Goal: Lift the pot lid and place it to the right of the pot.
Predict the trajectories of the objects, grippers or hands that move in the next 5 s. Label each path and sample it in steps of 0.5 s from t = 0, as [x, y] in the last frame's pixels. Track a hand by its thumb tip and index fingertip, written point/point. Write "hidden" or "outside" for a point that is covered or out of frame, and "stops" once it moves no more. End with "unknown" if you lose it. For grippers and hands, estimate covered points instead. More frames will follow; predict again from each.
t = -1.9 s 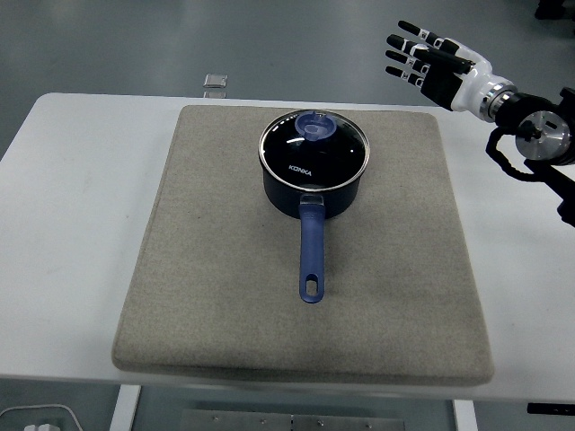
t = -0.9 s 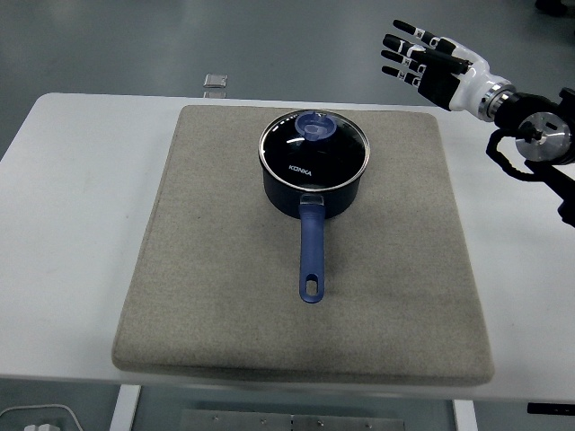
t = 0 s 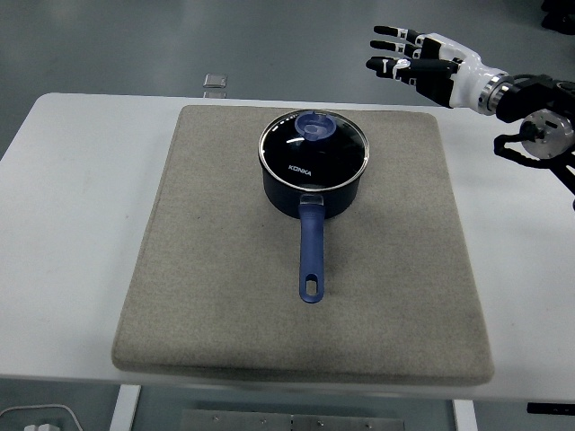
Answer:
white and black robot hand: [367, 64]/[376, 29] [353, 94]/[348, 45] [336, 117]/[313, 60] [338, 127]/[298, 75] [342, 135]/[291, 89] [339, 142]/[286, 99] [341, 144]/[289, 103] [340, 149]/[288, 109] [339, 151]/[293, 114] [335, 147]/[292, 115] [332, 146]/[294, 116]

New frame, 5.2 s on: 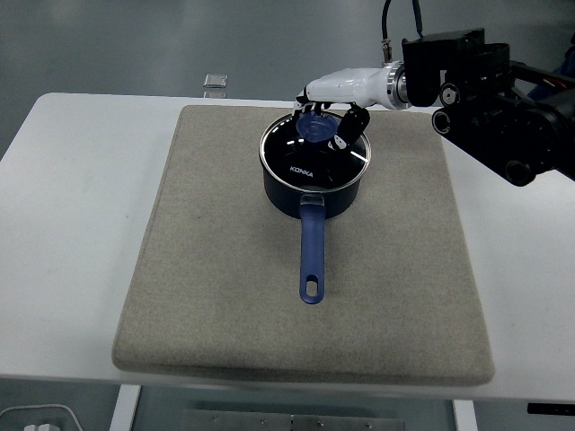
glass lid with blue knob: [315, 151] [316, 152] [314, 143] [334, 122] [385, 106] [422, 125] [430, 148] [420, 163] [416, 167] stops
white and black robot hand: [332, 146]/[296, 117] [332, 147]/[296, 118] [333, 137]/[296, 110] [351, 116]/[317, 91] [397, 100]/[370, 75] [433, 120]/[410, 95] [440, 144]/[419, 120] [430, 160]/[409, 136] [428, 163]/[404, 129] [410, 146]/[385, 97] [384, 108]/[370, 59]

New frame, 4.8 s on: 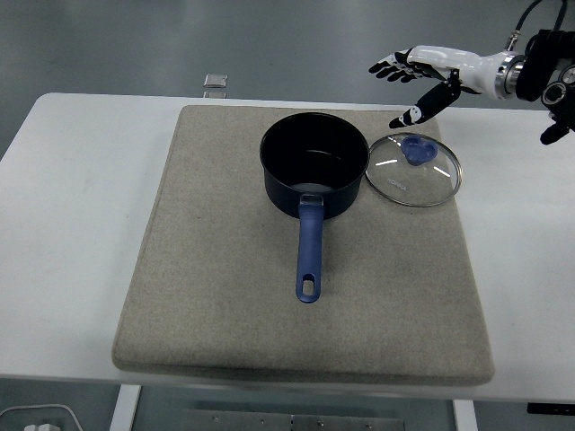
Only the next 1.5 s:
white and black robot hand: [391, 125]/[370, 70] [377, 88]/[371, 46] [369, 54]/[375, 25] [388, 36]/[397, 21]

